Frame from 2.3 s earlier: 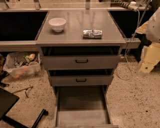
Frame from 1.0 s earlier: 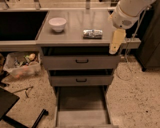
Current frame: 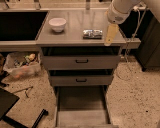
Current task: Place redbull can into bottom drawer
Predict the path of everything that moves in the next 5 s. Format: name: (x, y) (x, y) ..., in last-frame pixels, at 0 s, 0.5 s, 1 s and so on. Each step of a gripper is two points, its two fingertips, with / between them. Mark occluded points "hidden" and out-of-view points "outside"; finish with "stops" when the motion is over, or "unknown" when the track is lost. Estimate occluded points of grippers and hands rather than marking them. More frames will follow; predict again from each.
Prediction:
silver redbull can: (92, 34) (92, 34) (92, 34) (92, 34) (92, 34) (92, 34) (92, 34) (92, 34) (92, 33) (94, 32) (96, 31)
robot gripper: (107, 45)/(105, 14) (102, 43)/(101, 14) (97, 40)/(96, 13) (93, 39)/(93, 14) (92, 40)/(94, 17) (91, 41)/(92, 19) (90, 41)/(91, 22) (89, 40)/(91, 26) (89, 37)/(90, 29) (90, 35)/(92, 27) (92, 34)/(94, 26)

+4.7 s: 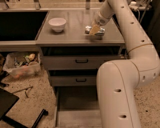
silver redbull can: (95, 31) (97, 31) (99, 30) (100, 31) (100, 32) (101, 43) (103, 62) (100, 70) (99, 72) (93, 85) (86, 91)
robot gripper: (91, 34)/(93, 27) (93, 34)/(95, 26) (95, 34)/(97, 25) (95, 35)/(98, 25) (95, 37)/(97, 26) (96, 47)/(98, 37) (99, 66)/(99, 56) (96, 75)/(96, 64) (96, 77)/(96, 67) (90, 89)/(91, 80) (83, 95)/(85, 86)

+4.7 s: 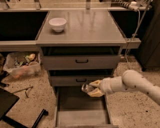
silver redbull can: (90, 90) (84, 92) (82, 93) (81, 95) (79, 99) (77, 104) (80, 108) (83, 111) (84, 113) stops
robot gripper: (88, 94)/(89, 85) (81, 95)/(83, 87) (79, 97)/(80, 89) (78, 98)/(79, 91) (76, 102)/(78, 95) (74, 107)/(76, 101) (77, 110)/(79, 104) (81, 113)/(83, 107) (81, 115)/(83, 109) stops

